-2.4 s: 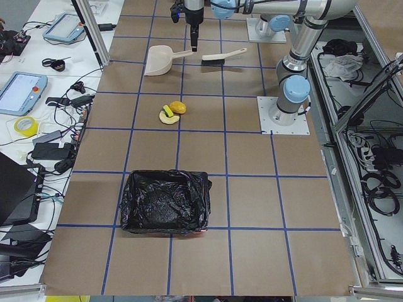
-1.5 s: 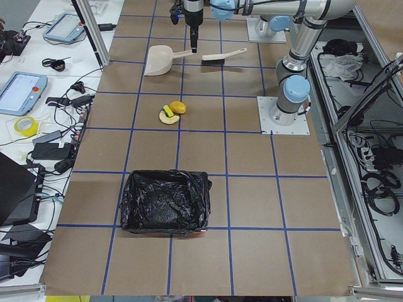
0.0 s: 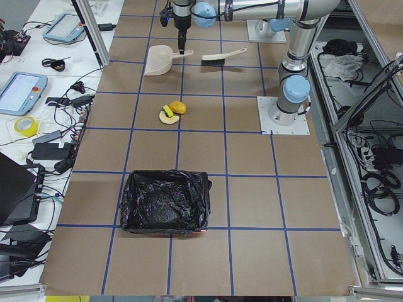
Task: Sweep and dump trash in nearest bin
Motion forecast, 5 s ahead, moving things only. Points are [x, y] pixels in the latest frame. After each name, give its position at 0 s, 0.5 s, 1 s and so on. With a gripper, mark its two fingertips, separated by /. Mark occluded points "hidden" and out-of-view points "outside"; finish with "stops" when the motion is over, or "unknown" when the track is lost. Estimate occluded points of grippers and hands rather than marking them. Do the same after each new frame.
beige dustpan: [162, 60] [162, 60] [162, 60] [162, 60] [162, 60] [162, 58] [162, 57] [158, 54] [147, 54] [148, 75] [151, 97]
beige hand brush with black bristles: [220, 58] [220, 58] [220, 58] [220, 58] [220, 58] [220, 58] [220, 58] [220, 58] [219, 57] [211, 47] [203, 40]
robot's left gripper: [182, 55]/[183, 43] [178, 54]/[179, 43] [176, 54]/[177, 43] [178, 53]/[180, 43] [182, 56]/[184, 46] [185, 59]/[187, 50] [188, 59]/[189, 55] [186, 54]/[187, 50] [174, 54]/[176, 49] [171, 73]/[175, 68] [176, 113]/[182, 108]
robot's right gripper: outside [206, 17]/[202, 8] [218, 32]/[214, 23] [226, 42]/[221, 33] [230, 48]/[225, 40] [230, 56]/[226, 48] [233, 58]/[229, 51] [234, 58]/[231, 53] [233, 57]/[232, 54] [228, 51]/[227, 48] [217, 42]/[217, 39]

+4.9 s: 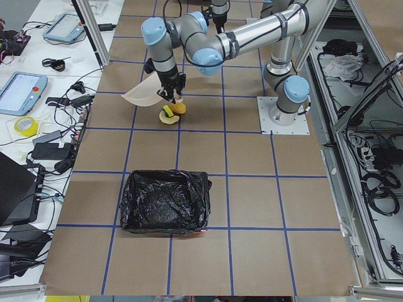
beige dustpan: [149, 92] [159, 115] [164, 131] [168, 138] [171, 139] [171, 139] [170, 138] stops
beige hand brush with black bristles: [206, 39] [191, 43] [176, 48] [168, 56] [167, 67] [168, 76] [170, 86] [172, 95] [172, 102] [172, 107] [172, 110]
yellow-green sponge piece: [168, 111] hidden hidden hidden hidden hidden hidden hidden hidden hidden [170, 125]
pale curved food slice: [169, 119] hidden hidden hidden hidden hidden hidden hidden hidden hidden [171, 131]
robot's left gripper: [174, 103]/[180, 98] [177, 139]/[184, 135] [170, 158]/[178, 156] [168, 163]/[176, 163] [169, 165]/[177, 165] [167, 165]/[174, 165] [166, 163]/[173, 163] stops
robot's right gripper: [220, 43]/[219, 41] [207, 42]/[206, 39] [190, 47]/[190, 44] [181, 57]/[181, 54] [182, 66]/[182, 63] [182, 77]/[182, 74] [186, 88]/[185, 84] [188, 97]/[188, 94] [188, 101]/[188, 99] [187, 108]/[187, 105] [189, 112]/[190, 109]

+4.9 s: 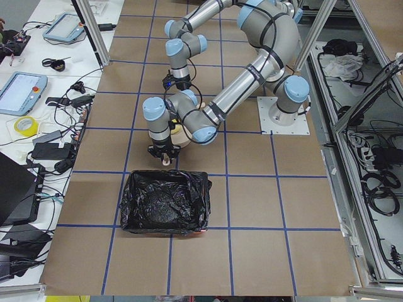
beige hand brush with black bristles: [171, 112] [175, 104] [179, 96] [183, 89] [188, 91] [193, 95] [194, 100] [194, 105] [192, 109] [189, 112] [187, 115]
robot's right gripper: [189, 111]/[189, 108] [191, 112]/[191, 110] [192, 101]/[193, 99] [200, 88]/[201, 86] [207, 93]/[208, 90] [208, 97]/[210, 94] [205, 103]/[207, 100] [211, 110]/[213, 107] [209, 113]/[211, 110] [206, 117]/[208, 114] [203, 121]/[204, 119]

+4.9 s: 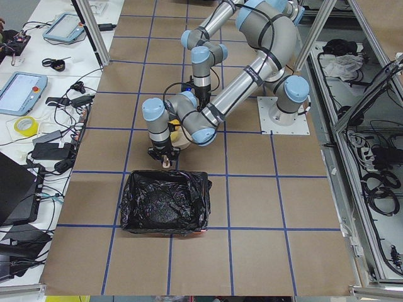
beige dustpan: [169, 137] [169, 137] [169, 137] [169, 137] [169, 136] [169, 134] [168, 133] [167, 132] [169, 142] [172, 166] [168, 188]
beige hand brush with black bristles: [187, 115] [187, 114] [187, 114] [186, 109] [182, 88] [178, 67] [179, 53] [190, 51] [198, 52] [203, 56] [205, 58]
yellow-green sponge piece: [171, 129] [170, 129] [169, 130] [169, 130] hidden hidden hidden hidden hidden [162, 167] [158, 183]
orange-yellow bread roll: [175, 123] [175, 125] [174, 128] [174, 130] [173, 129] [172, 127] [172, 126] hidden hidden [167, 156] [164, 171]
pale curved food slice: [169, 136] [169, 137] [168, 137] [168, 137] [168, 136] [167, 135] [167, 134] hidden hidden [164, 174] [159, 191]
robot's left gripper: [164, 165]/[171, 165] [164, 165]/[171, 165] [164, 165]/[171, 165] [164, 165]/[171, 165] [164, 164]/[171, 165] [163, 162]/[170, 162] [163, 156]/[170, 156] [166, 157]/[173, 156] [173, 172]/[181, 170] [181, 198]/[190, 196] [182, 224]/[192, 221]
robot's right gripper: [203, 121]/[205, 118] [203, 121]/[203, 118] [203, 120]/[203, 118] [204, 119]/[204, 116] [200, 100]/[200, 97] [191, 68]/[192, 65] [195, 52]/[196, 49] [205, 51]/[206, 48] [214, 53]/[214, 50] [217, 57]/[217, 54] [219, 59]/[219, 56]

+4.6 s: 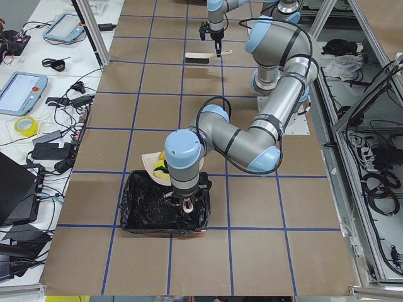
beige dustpan: [173, 172] [166, 193] [163, 207] [163, 215] [163, 212] [153, 208] [140, 175] [127, 131] [118, 91] [132, 77] [145, 63]
yellow-green sponge piece: [162, 167] [156, 187] [154, 201] [153, 207] hidden [162, 194] stops
orange-yellow bread roll: [167, 156] [163, 175] [162, 189] [166, 196] [182, 191] stops
pale curved food slice: [164, 174] [158, 195] [155, 209] [159, 213] [183, 199] [184, 210] [182, 215] stops
robot's left gripper: [182, 205]/[192, 203] [181, 229]/[190, 226] [170, 247]/[181, 244] [165, 251]/[176, 250] [155, 246]/[166, 247] [140, 242]/[152, 244] [131, 204]/[143, 206] [137, 149]/[147, 148] [142, 106]/[149, 102] [156, 70]/[160, 66] [172, 57]/[174, 52]
robot's right gripper: [218, 58]/[218, 55] [220, 60]/[219, 57] [219, 60]/[219, 57] [219, 61]/[218, 58] [218, 62]/[217, 59] [217, 63]/[216, 59] [214, 62]/[213, 53] [209, 44]/[207, 34] [199, 14]/[196, 5] outside outside

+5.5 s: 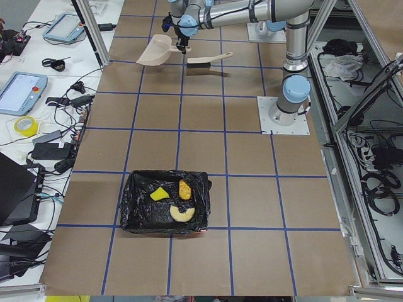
beige dustpan: [157, 51] [161, 53] [164, 55] stops
robot's left gripper: [185, 55]/[187, 51] [188, 55]/[190, 52] [189, 57]/[190, 53] [189, 57]/[191, 53] [190, 57]/[191, 53] [192, 57]/[192, 53] [189, 55]/[191, 45] [176, 54]/[177, 42] [175, 58]/[177, 45] [187, 56]/[187, 43] [188, 54]/[188, 41]

